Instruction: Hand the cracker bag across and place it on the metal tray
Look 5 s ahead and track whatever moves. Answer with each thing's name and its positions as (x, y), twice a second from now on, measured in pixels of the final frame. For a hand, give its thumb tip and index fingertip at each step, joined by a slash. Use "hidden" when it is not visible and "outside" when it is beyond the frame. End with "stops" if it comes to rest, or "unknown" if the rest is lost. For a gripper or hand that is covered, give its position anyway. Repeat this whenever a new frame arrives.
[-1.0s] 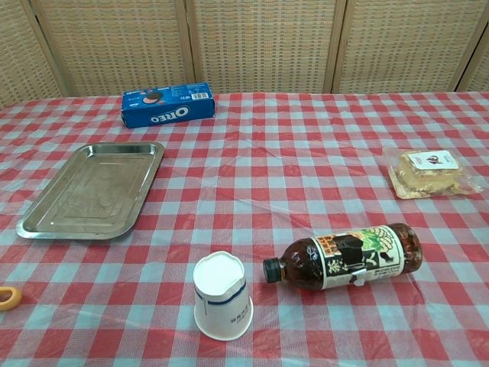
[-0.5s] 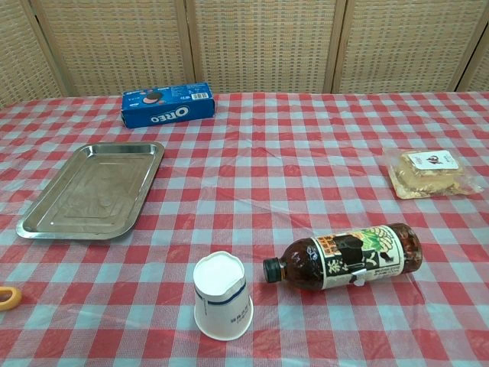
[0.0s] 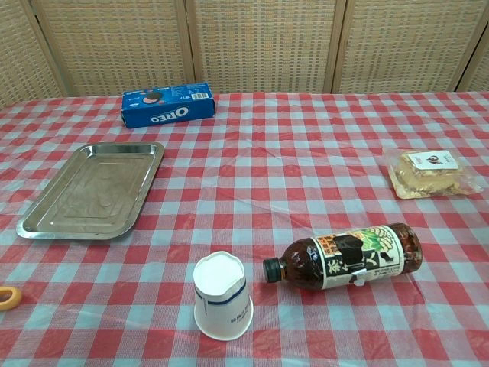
clear cracker bag: (430, 174) (430, 174) (430, 174) (430, 174) (433, 180) (400, 148) (306, 118) (246, 156) (215, 193) (207, 203) (207, 203)
right robot hand: outside (445, 161)/(413, 90) (432, 179)/(402, 120) (431, 195)/(404, 147) (424, 195)/(412, 155) (392, 164)/(382, 122) (298, 134)/(286, 88) (251, 135)/(226, 78) (290, 121)/(258, 49) (419, 106)/(387, 10) outside

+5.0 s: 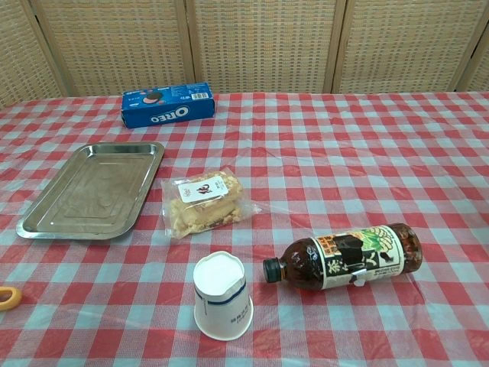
clear cracker bag: (207, 203) (207, 203) (207, 203) (207, 203) (217, 200) (224, 197) (221, 184) (175, 146) (118, 150) (96, 176) (97, 184)
left robot hand: outside (0, 149)/(20, 84) (94, 158)/(147, 95) (143, 200)/(212, 148) (170, 220)/(240, 172) (185, 211)/(250, 167) (193, 195)/(239, 162) (147, 159)/(190, 120) (90, 163)/(132, 122) (67, 186)/(109, 143) (60, 187)/(110, 129)

